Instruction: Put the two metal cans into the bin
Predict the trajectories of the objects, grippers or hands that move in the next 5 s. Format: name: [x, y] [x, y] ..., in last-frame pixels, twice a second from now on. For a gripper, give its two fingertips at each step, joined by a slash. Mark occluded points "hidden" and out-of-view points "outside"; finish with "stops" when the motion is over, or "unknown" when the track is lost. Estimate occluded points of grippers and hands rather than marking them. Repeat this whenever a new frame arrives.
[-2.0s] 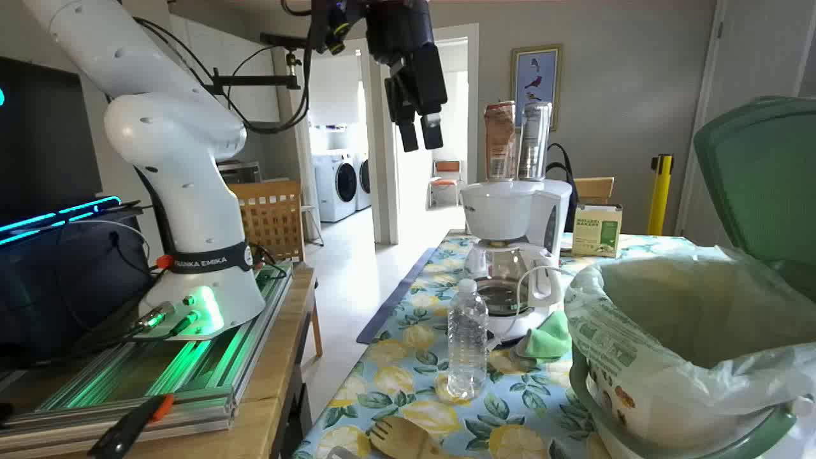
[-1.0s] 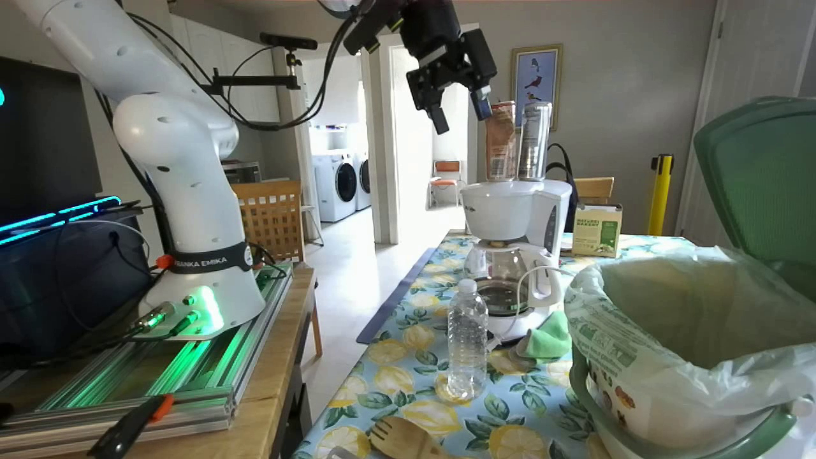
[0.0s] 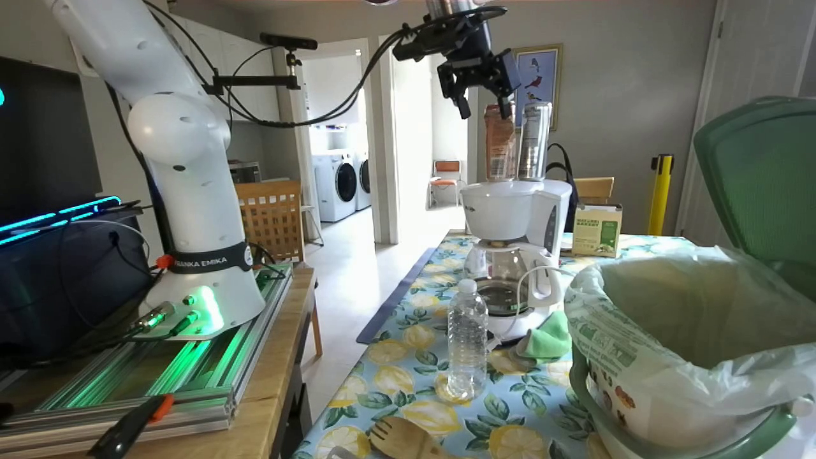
copper-colored Monster can: [500, 140] [499, 141] [499, 141] [499, 142] [500, 142] [502, 142] [499, 142] [485, 143] [489, 137] [502, 129] [515, 121]
gripper: [506, 118]/[469, 119] [511, 123]/[473, 123] [514, 121]/[475, 122] [508, 127]/[482, 128] [499, 129]/[494, 129] [499, 129]/[498, 129] [498, 129]/[496, 129] [487, 131]/[486, 131] [472, 129]/[471, 129] [477, 118]/[476, 118] [504, 102]/[503, 103]

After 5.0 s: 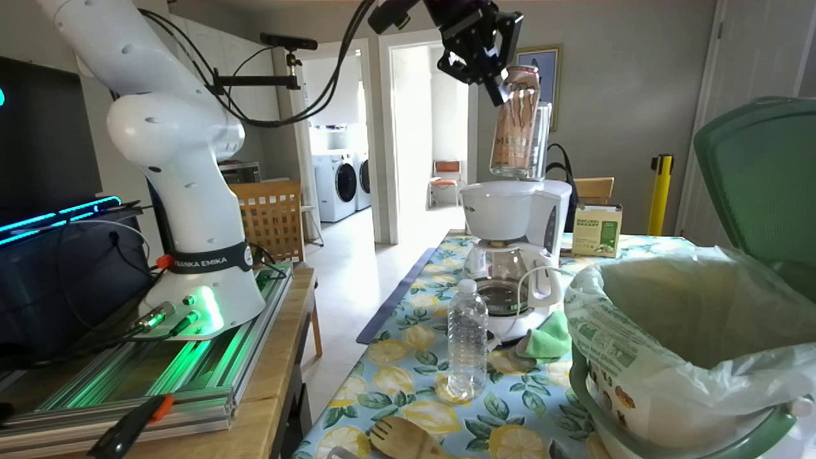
copper-colored Monster can: [515, 121] [560, 116] [595, 130] [618, 142] [642, 164] [649, 210] hidden hidden hidden hidden hidden
gripper: [504, 102]/[503, 103] [542, 97]/[540, 98] [575, 112]/[574, 114] [599, 121]/[597, 122] [632, 127]/[629, 129] [667, 123]/[642, 136] [691, 96]/[620, 136] [621, 102]/[556, 129] [580, 101]/[526, 118] [570, 110]/[520, 121] [561, 122]/[514, 129]

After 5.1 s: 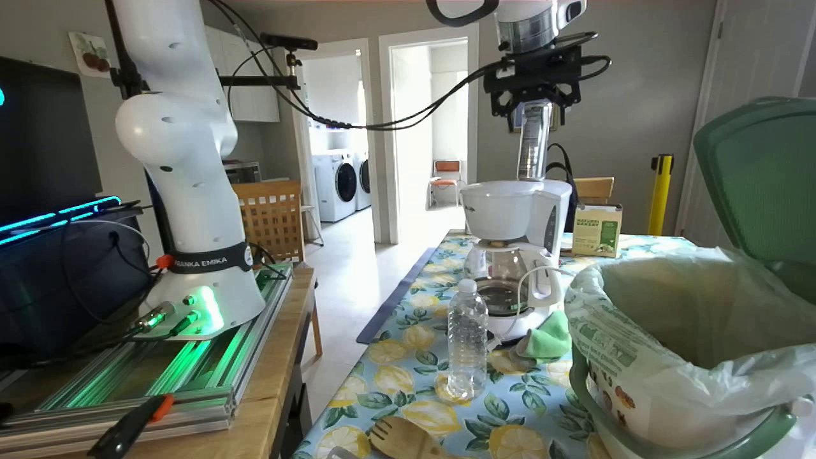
silver can: [534, 140] [534, 140] [534, 140] [535, 143] [540, 143] [548, 139] [556, 130] [563, 133] [570, 151] [595, 170] [627, 184]
gripper: [561, 124]/[514, 130] [563, 126]/[518, 133] [562, 129]/[518, 136] [559, 135]/[517, 141] [550, 141]/[528, 144] [551, 138]/[539, 140] [561, 123]/[548, 125] [564, 126]/[548, 129] [577, 145]/[560, 149] [605, 161]/[585, 167] [631, 185]/[609, 192]

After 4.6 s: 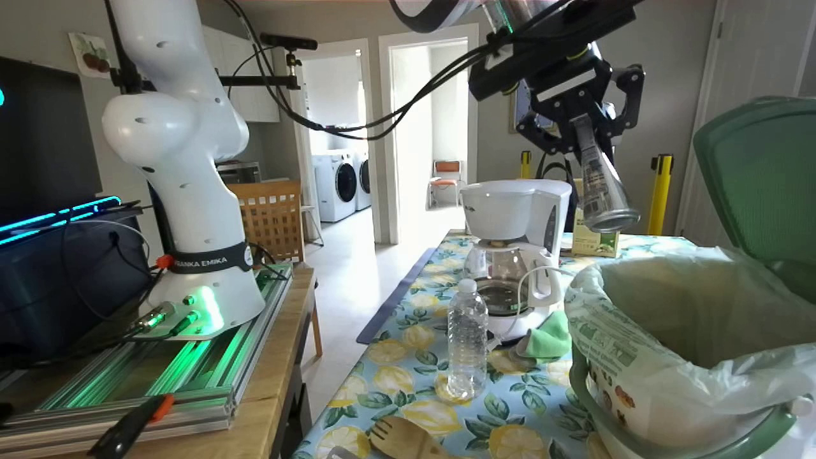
silver can: [600, 173] [633, 187] [666, 200] [681, 296] hidden hidden hidden hidden hidden hidden hidden
gripper: [611, 167]/[590, 173] [637, 187]/[615, 193] [671, 192]/[647, 199] [703, 177]/[639, 198] [711, 156]/[624, 186] [652, 120]/[573, 143] [678, 51]/[591, 92] [717, 28]/[617, 82] [752, 33]/[647, 94] [797, 31]/[689, 100] outside/[711, 112]

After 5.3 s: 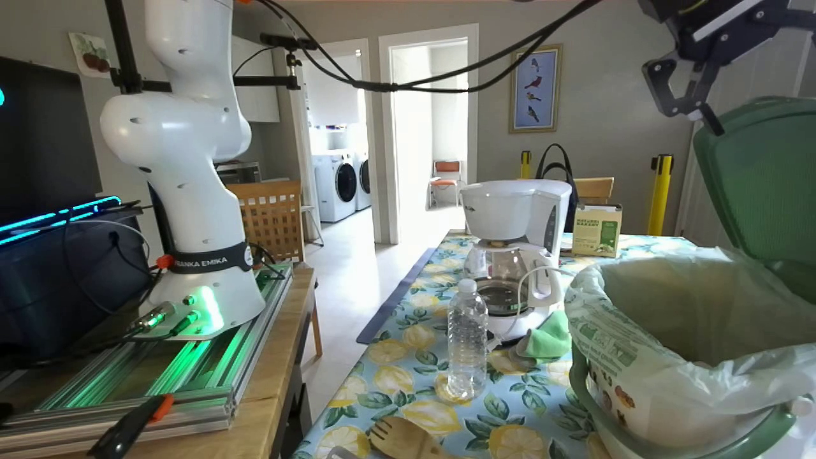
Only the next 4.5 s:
green bin lid: [773, 194] [773, 194] [773, 194] [773, 194] [773, 194] [757, 206] [720, 281] [704, 316] stops
gripper: outside/[722, 131] outside/[713, 139] [814, 81]/[699, 122] outside/[703, 133] outside/[709, 146] [783, 143]/[675, 167] [729, 149]/[630, 159] [717, 132]/[618, 144] [654, 147]/[582, 152] [606, 116]/[550, 124]

